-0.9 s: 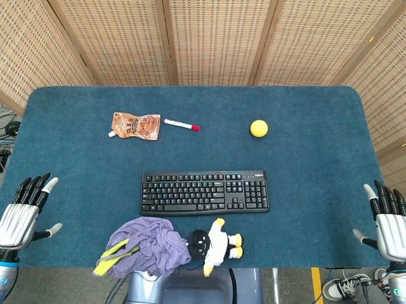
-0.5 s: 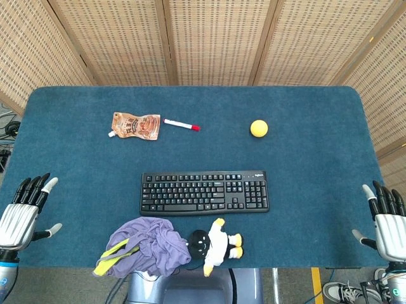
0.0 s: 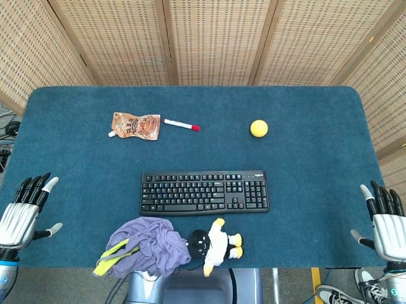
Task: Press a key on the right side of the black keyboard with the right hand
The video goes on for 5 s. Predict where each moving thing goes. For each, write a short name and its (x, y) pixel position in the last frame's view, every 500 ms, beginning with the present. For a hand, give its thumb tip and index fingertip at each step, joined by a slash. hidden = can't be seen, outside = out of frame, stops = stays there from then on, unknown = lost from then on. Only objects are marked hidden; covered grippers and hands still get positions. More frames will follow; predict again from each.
right robot hand: (352, 231)/(362, 186) (347, 229)/(357, 184) (331, 191)/(332, 155) (306, 186)/(297, 161) (282, 187)/(271, 166) (266, 188)/(257, 169) (259, 189)/(251, 172) (256, 191)/(249, 175) (252, 190)/(245, 176) (247, 189)/(240, 175) (243, 189)/(236, 175)

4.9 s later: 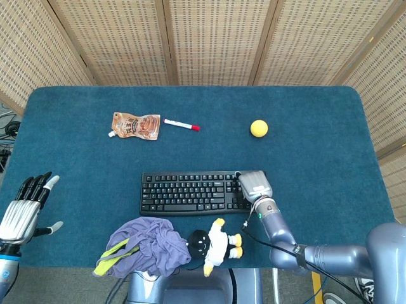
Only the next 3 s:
right robot hand: (243, 189)/(237, 175) (241, 190)/(233, 177) (240, 191)/(233, 177) (246, 184)/(238, 167) (266, 187)/(260, 157) (311, 206)/(311, 162) (339, 220)/(346, 176)

